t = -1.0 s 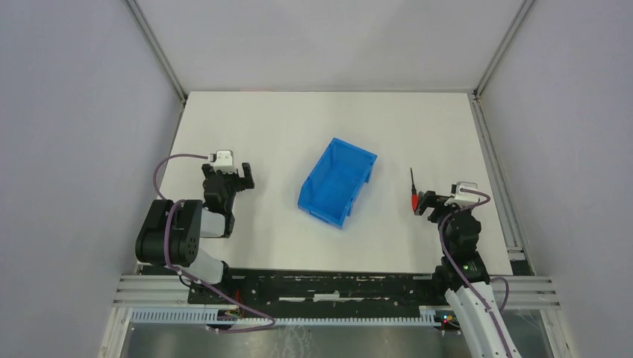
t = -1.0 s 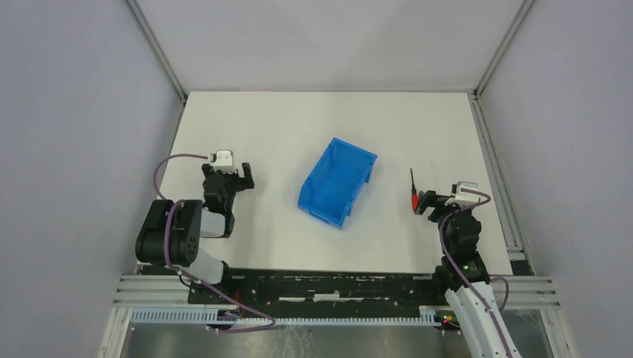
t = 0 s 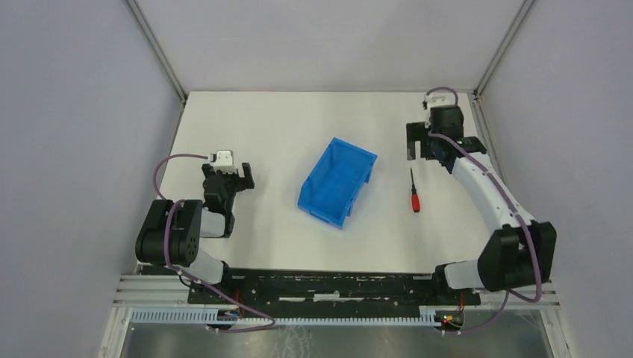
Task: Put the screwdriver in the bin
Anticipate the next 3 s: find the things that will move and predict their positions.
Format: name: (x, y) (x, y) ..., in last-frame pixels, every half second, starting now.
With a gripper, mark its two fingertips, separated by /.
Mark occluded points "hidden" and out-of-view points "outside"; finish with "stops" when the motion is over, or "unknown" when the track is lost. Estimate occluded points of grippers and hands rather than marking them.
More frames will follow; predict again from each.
red-handled screwdriver: (414, 194) (415, 192) (409, 162) (357, 175) (340, 189) (334, 190) (328, 191)
right gripper: (410, 158)/(427, 158) (412, 193)/(419, 193) (406, 164)/(414, 164) (354, 176)/(362, 177) (337, 189)/(346, 191) (354, 173)/(368, 175) (386, 150)/(404, 152)

